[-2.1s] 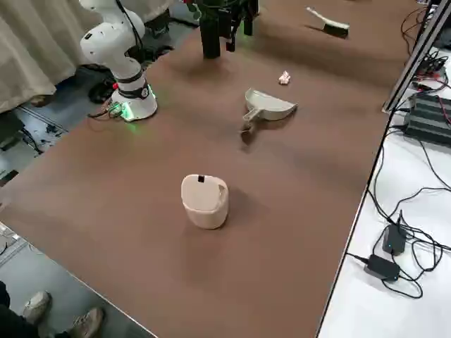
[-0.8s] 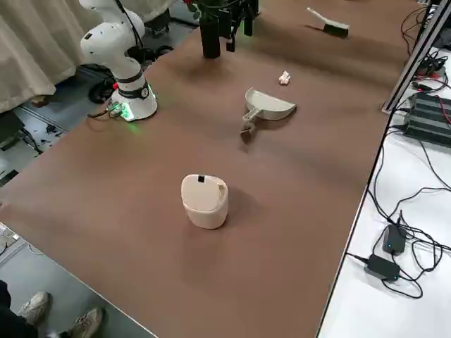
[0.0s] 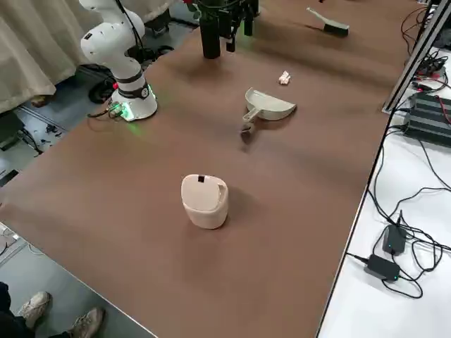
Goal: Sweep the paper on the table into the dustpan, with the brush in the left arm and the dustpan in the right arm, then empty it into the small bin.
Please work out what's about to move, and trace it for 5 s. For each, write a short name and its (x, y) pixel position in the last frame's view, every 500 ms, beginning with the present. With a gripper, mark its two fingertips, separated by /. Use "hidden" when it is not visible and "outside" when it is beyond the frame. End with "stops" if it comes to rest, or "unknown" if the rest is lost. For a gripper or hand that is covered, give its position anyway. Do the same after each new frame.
white brush with black bristles: (332, 25) (332, 25) (332, 25) (332, 25) (332, 25) (336, 20) (341, 16) (347, 9) (352, 4) stops
robot's left gripper: outside (317, 8)/(321, 1) (315, 13)/(319, 6) (314, 15)/(317, 10) (314, 14)/(316, 11) (316, 12)/(317, 10) (321, 5)/(323, 3) outside stops
robot's right gripper: (231, 50)/(247, 35) (231, 51)/(248, 36) (231, 51)/(248, 36) (231, 51)/(248, 36) (244, 50)/(252, 34) (261, 44)/(254, 31) (260, 74)/(246, 65) (259, 97)/(242, 88) (264, 112)/(246, 104) (262, 118)/(245, 110) (257, 119)/(250, 115)

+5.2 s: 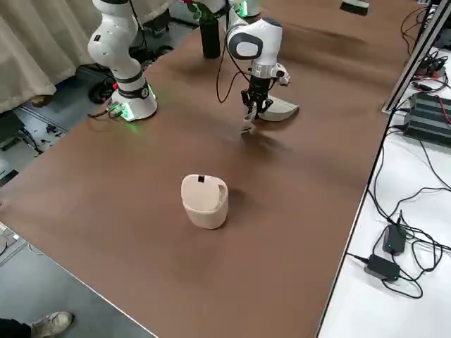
white brush with black bristles: (352, 4) (337, 17) (322, 29) (307, 42) (298, 50) (289, 59) (284, 66) (285, 71) (285, 75) (309, 55) (337, 29)
pale green dustpan: (271, 108) (273, 104) (275, 100) (277, 96) (278, 95) (280, 93) (280, 92) (280, 93) (280, 93) (281, 94) (284, 90)
robot's left gripper: outside outside (309, 10)/(312, 8) (286, 25)/(289, 23) (269, 39)/(272, 37) (262, 48)/(265, 46) (254, 54)/(257, 52) (251, 60)/(254, 58) (257, 59)/(260, 57) (283, 41)/(285, 39) (316, 11)/(317, 8)
robot's right gripper: (256, 118)/(250, 116) (262, 110)/(256, 108) (264, 100)/(257, 98) (263, 100)/(257, 97) (267, 99)/(261, 97) (268, 99)/(261, 97) (268, 99)/(261, 97) (267, 100)/(261, 98) (267, 100)/(261, 98) (271, 102)/(265, 100) (273, 103)/(266, 100)

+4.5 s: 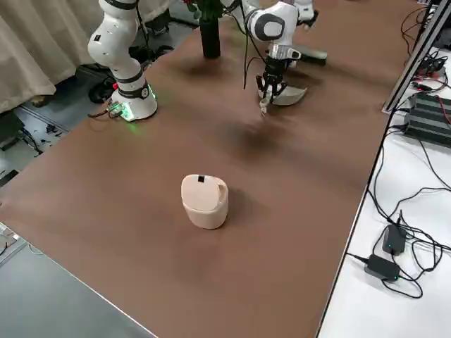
white brush with black bristles: (309, 55) (337, 29) (358, 9) (353, 14) (347, 19) (343, 23) (342, 24) (340, 25) (340, 26) stops
pale green dustpan: (281, 94) (284, 90) (287, 88) (292, 92) (298, 97) (302, 102) (295, 112) (288, 123) (270, 123) (256, 124) (256, 125)
crumpled white paper: hidden hidden hidden hidden hidden (306, 95) (301, 106) (296, 117) (280, 119) (263, 123) (244, 132)
robot's left gripper: (283, 41)/(285, 39) (316, 11)/(317, 8) outside (330, 0)/outside (325, 9)/(326, 7) (322, 12)/(324, 11) (322, 13)/(323, 11) (321, 13)/(323, 11) (321, 14)/(323, 12) stops
robot's right gripper: (271, 102)/(265, 100) (273, 103)/(266, 100) (274, 102)/(267, 99) (272, 99)/(266, 95) (262, 96)/(260, 90) (255, 98)/(258, 91) (254, 97)/(260, 91) (252, 91)/(260, 87) (245, 88)/(254, 85) (241, 82)/(250, 79) (237, 88)/(245, 83)

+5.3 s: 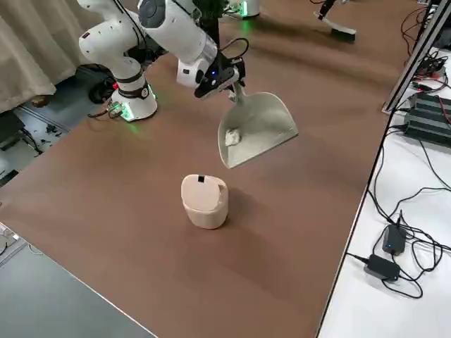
pale green dustpan: (255, 125) (247, 133) (238, 140) (232, 146) (232, 145) (242, 141) (264, 131) (274, 116) (281, 100) (288, 83) (284, 89)
crumpled white paper: (233, 137) (225, 143) (217, 148) (211, 152) hidden hidden hidden hidden hidden hidden hidden
robot's left gripper: (321, 16)/(324, 13) (325, 12)/(331, 6) outside outside outside outside outside stops
robot's right gripper: (234, 89)/(242, 84) (224, 94)/(232, 89) (220, 93)/(228, 91) (224, 99)/(232, 98) (225, 97)/(234, 96) (225, 94)/(234, 92) (237, 90)/(246, 86) (248, 86)/(254, 79) (253, 85)/(254, 78) (258, 92)/(254, 87) (261, 102)/(255, 98)

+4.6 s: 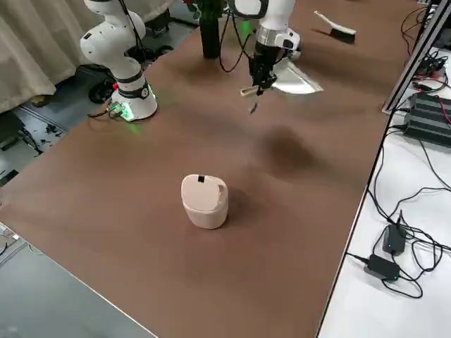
pale green dustpan: (289, 80) (283, 91) (278, 102) (274, 103) (271, 103) stops
robot's right gripper: (259, 94)/(255, 89) (262, 105)/(256, 102) (264, 112)/(258, 109) (261, 113)/(254, 111) (260, 114)/(253, 112) (264, 114)/(250, 110) (280, 88)/(260, 81) (292, 47)/(279, 39) (258, 49)/(266, 34) (235, 51)/(249, 37) (233, 54)/(249, 38)

